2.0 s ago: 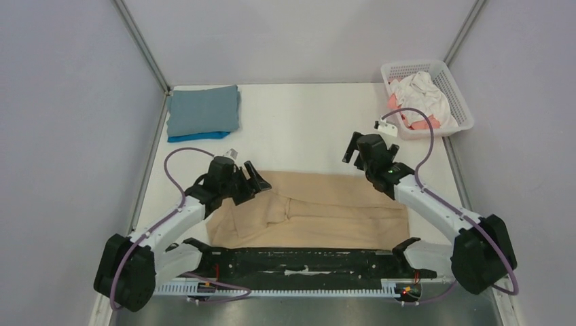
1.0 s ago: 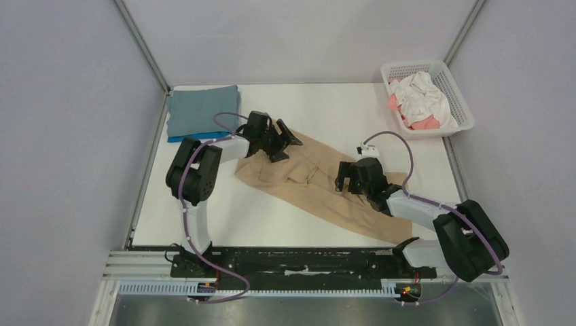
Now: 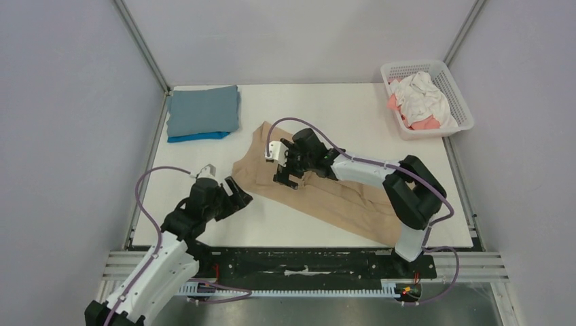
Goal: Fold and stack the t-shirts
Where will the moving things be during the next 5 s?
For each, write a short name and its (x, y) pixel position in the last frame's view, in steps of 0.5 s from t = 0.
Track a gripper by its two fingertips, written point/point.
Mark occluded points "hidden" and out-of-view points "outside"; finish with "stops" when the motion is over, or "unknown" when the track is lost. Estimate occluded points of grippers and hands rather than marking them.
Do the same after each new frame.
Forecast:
tan t-shirt: (324, 186) (316, 177) (334, 158) (337, 157) (335, 156) (324, 160) (316, 165) (316, 165) (316, 165) (316, 166) (316, 170)
robot's left gripper: (234, 207)/(251, 197) (235, 207)/(251, 197) (242, 201)/(259, 192) (252, 197)/(268, 189) (259, 200)/(274, 195) (257, 205)/(273, 200) (258, 221)/(274, 215) (274, 234)/(282, 232) (282, 230)/(282, 230) (281, 232)/(281, 232) (280, 236)/(280, 236)
robot's right gripper: (281, 182)/(285, 157) (263, 154)/(278, 138) (307, 103)/(327, 107) (313, 106)/(335, 106) (353, 189)/(378, 188) (326, 207)/(349, 204) (317, 215)/(341, 209) (330, 232)/(352, 225) (329, 234)/(349, 229) (339, 239)/(346, 238) (342, 242)/(342, 242)

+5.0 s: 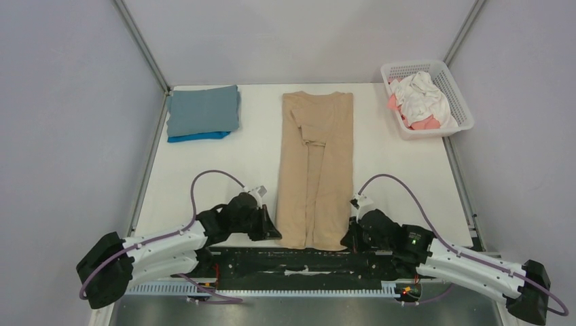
tan t-shirt: (316, 170) (317, 152) (317, 144) stops
robot's left gripper: (281, 236)/(281, 236) (295, 192)/(295, 192) (291, 152)/(291, 152) (292, 140)/(292, 140) (286, 138)/(297, 134) (269, 152)/(286, 146) (265, 173)/(282, 167) (272, 182)/(286, 176) (285, 181)/(286, 181) stops
robot's right gripper: (342, 242)/(342, 242) (350, 195)/(350, 195) (351, 161)/(351, 161) (348, 147)/(348, 147) (337, 134)/(356, 135) (321, 162)/(340, 157) (309, 127)/(328, 124) (336, 147)/(359, 146) (347, 169)/(369, 171) (347, 184)/(364, 186) (348, 190)/(348, 190)

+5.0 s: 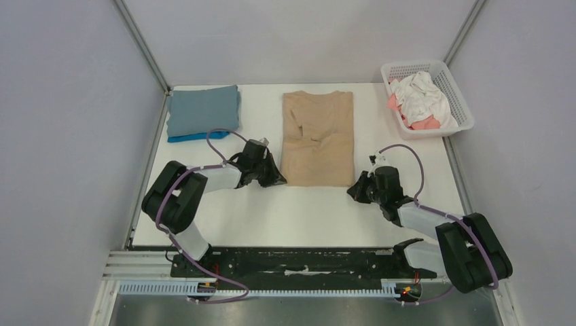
tan t-shirt: (318, 139) (303, 167) (298, 172) (298, 173) (296, 161) (292, 142) (292, 128) (294, 128) (301, 130) (305, 179) (308, 200)
robot's left gripper: (285, 181)/(285, 181) (271, 215)/(271, 215) (266, 219)/(266, 219) (265, 221)/(265, 221) (270, 199)/(270, 199) (265, 145)/(265, 145) (264, 103)/(264, 103) (271, 106)/(271, 106) (280, 118)/(280, 118) (281, 181)/(281, 181) (281, 171)/(281, 171)
robot's right gripper: (348, 190)/(348, 190) (341, 219)/(341, 219) (337, 224)/(339, 222) (334, 223)/(334, 223) (333, 205)/(333, 205) (325, 151)/(325, 151) (320, 103)/(320, 103) (327, 104)/(328, 104) (332, 127)/(332, 127) (331, 184)/(331, 184) (344, 175)/(344, 175)

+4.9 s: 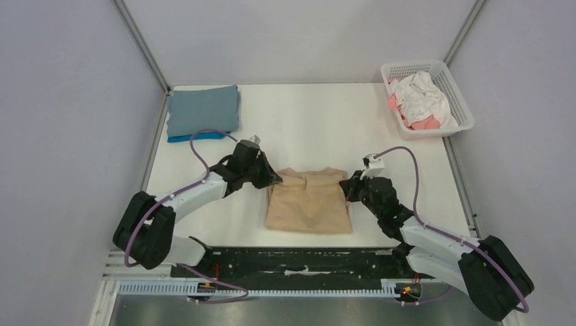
tan t-shirt: (309, 202) (307, 192) (304, 187) (303, 188) (304, 186) (304, 184) (305, 182) (305, 183) (305, 183) (305, 179) (301, 173)
robot's left gripper: (281, 180)/(281, 180) (278, 160)/(278, 160) (275, 159)/(289, 151) (286, 143)/(303, 137) (286, 164)/(303, 157) (284, 159)/(302, 155) (276, 202)/(294, 198) (261, 191)/(280, 185) (256, 188)/(274, 181) (284, 180)/(288, 179) (274, 164)/(274, 164)
robot's right gripper: (341, 181)/(341, 181) (351, 172)/(351, 172) (348, 169)/(361, 170) (321, 166)/(339, 160) (325, 170)/(342, 170) (327, 161)/(346, 157) (320, 214)/(334, 207) (332, 193)/(353, 187) (347, 189)/(371, 187) (349, 189)/(373, 187) (354, 187)/(378, 185)

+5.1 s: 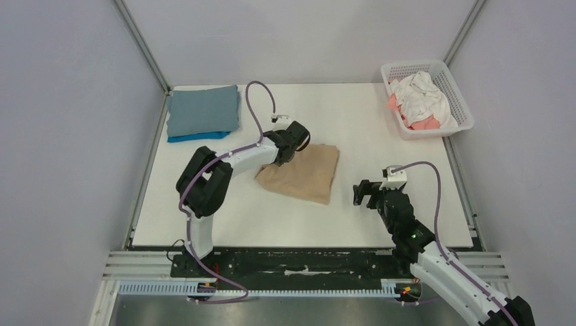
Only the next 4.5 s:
tan t-shirt: (301, 172) (264, 129) (238, 101) (228, 91) (226, 88) (222, 90) (211, 97) (204, 104) stops
robot's left gripper: (271, 157)/(271, 157) (241, 109)/(241, 109) (225, 80)/(225, 80) (220, 68)/(220, 68) (217, 64)/(217, 64) (208, 68)/(208, 68) (187, 78)/(187, 78) (170, 94)/(189, 94) (207, 99)/(229, 91) (227, 183)/(247, 179)
robot's right gripper: (354, 186)/(379, 184) (358, 184)/(383, 184) (359, 185)/(385, 185) (362, 185)/(388, 187) (363, 187)/(389, 189) (364, 186)/(390, 189) (370, 182)/(396, 187) (372, 183)/(398, 189) (367, 186)/(393, 190) (366, 183)/(391, 187)

